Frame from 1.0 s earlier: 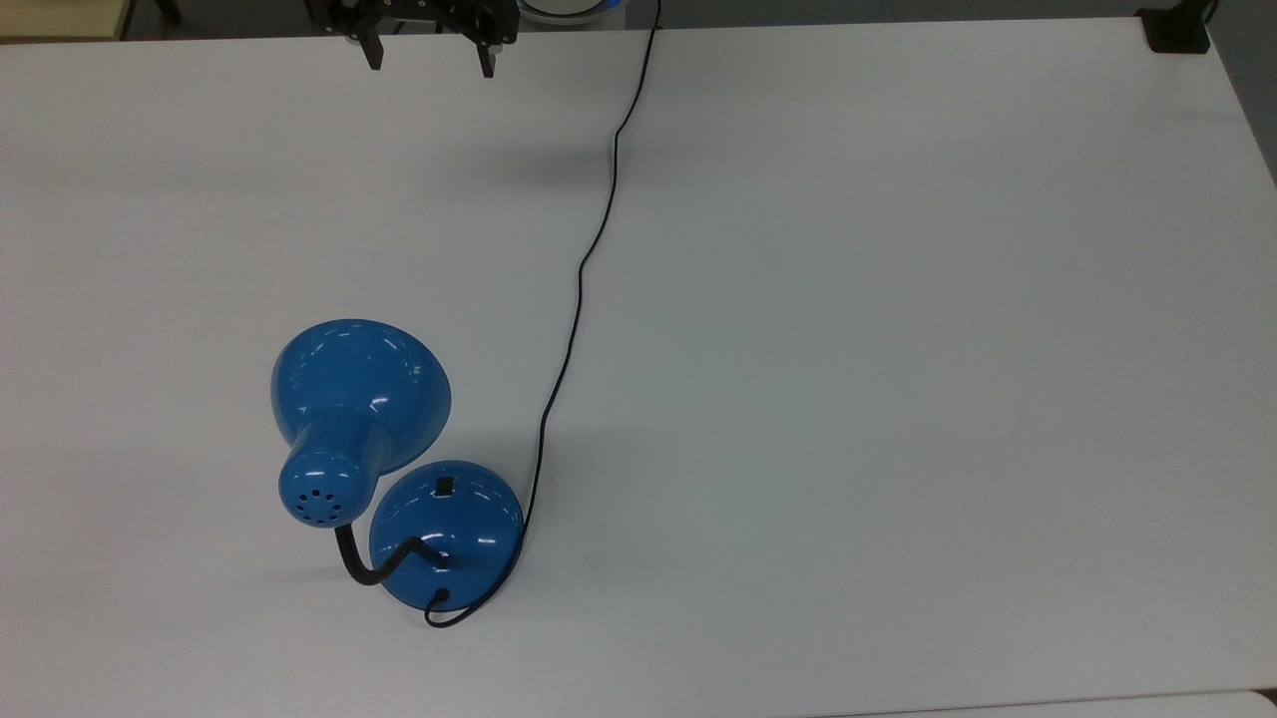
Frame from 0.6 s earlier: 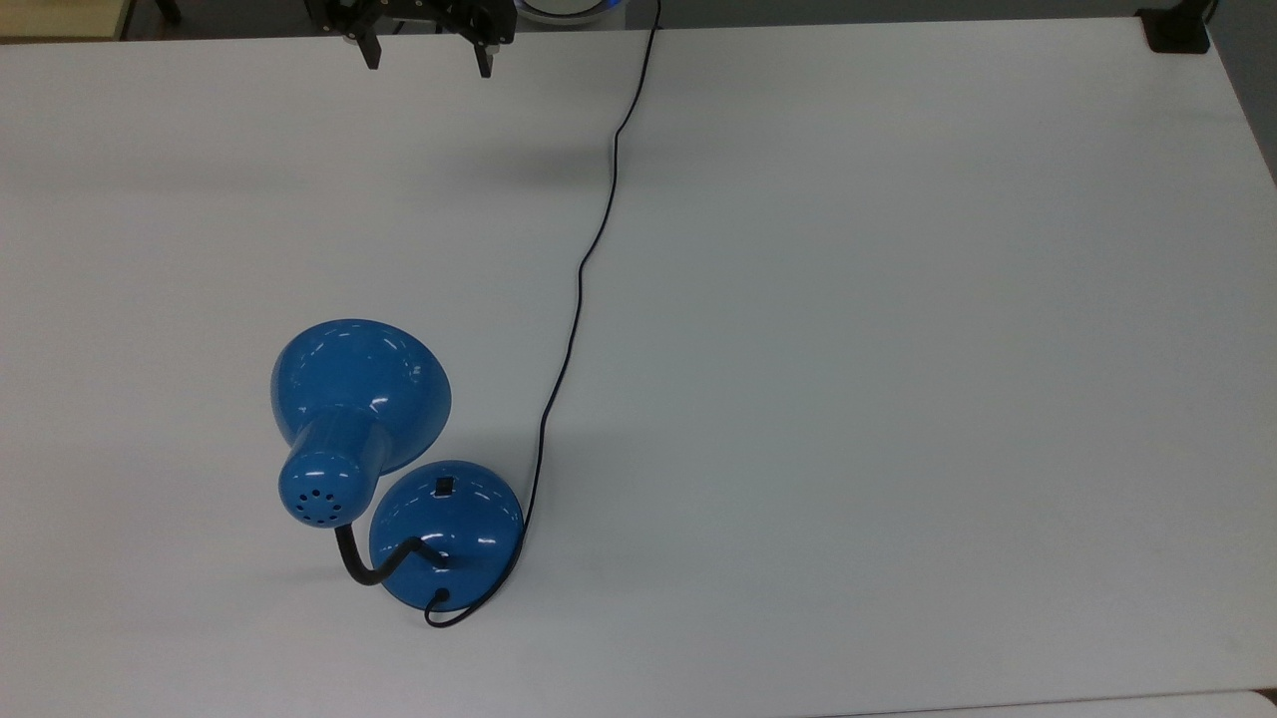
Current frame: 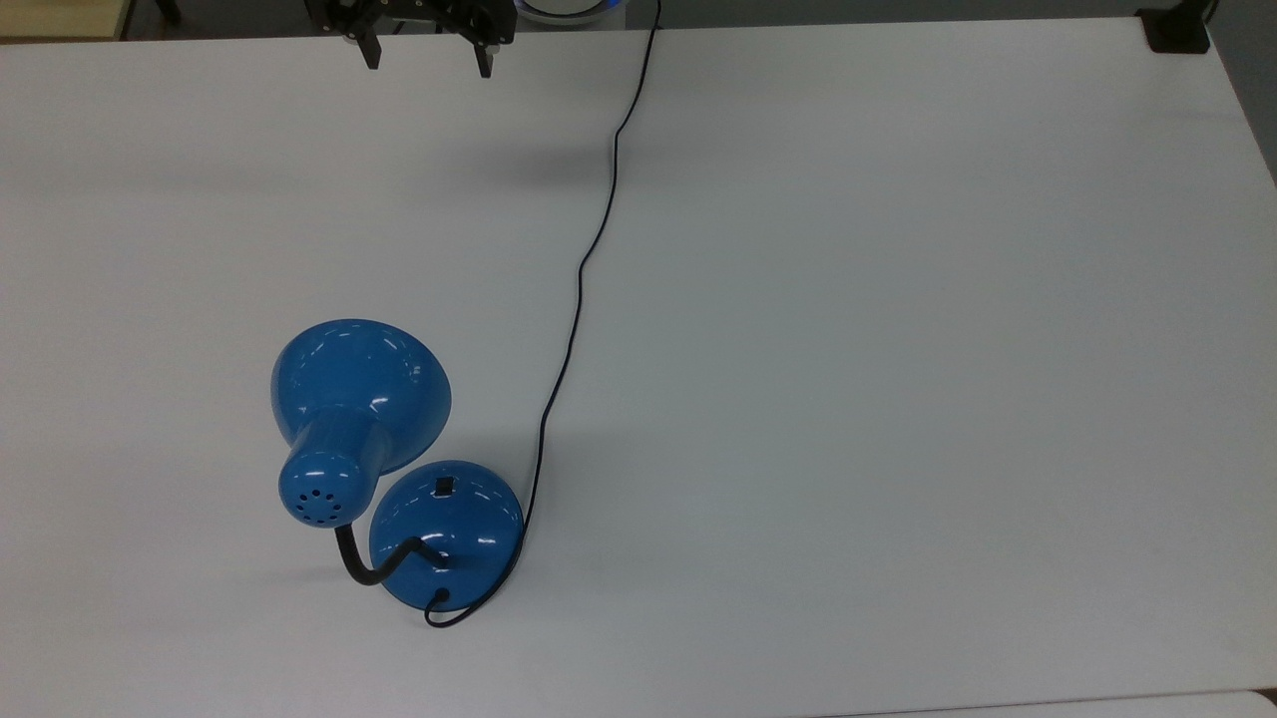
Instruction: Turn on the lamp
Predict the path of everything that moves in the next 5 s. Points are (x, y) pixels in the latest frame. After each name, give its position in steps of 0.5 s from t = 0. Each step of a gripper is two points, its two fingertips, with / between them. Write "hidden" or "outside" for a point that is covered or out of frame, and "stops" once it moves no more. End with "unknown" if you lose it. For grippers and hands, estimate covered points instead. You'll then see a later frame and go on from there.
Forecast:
gripper: (383, 68)/(483, 73) (383, 68)/(483, 73) (394, 83)/(456, 84) (413, 168)/(414, 168) (408, 333)/(409, 333) (404, 419)/(405, 419) (409, 459)/(410, 459) (444, 483)/(445, 483) (446, 490)/(447, 490) (449, 500)/(449, 500) (451, 509)/(451, 510)

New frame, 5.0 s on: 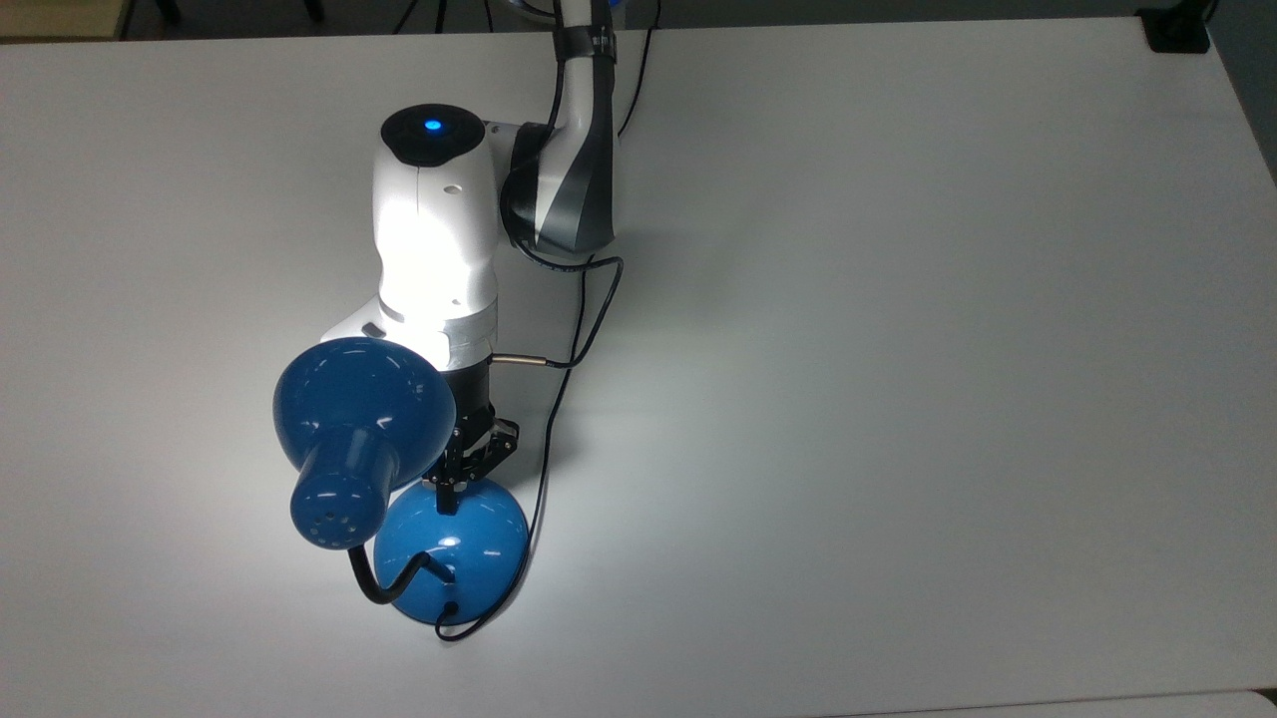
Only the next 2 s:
gripper: (450, 509)/(451, 509) (451, 510)/(452, 510) (452, 512)/(453, 512) (435, 457)/(438, 457) (413, 277)/(473, 280)

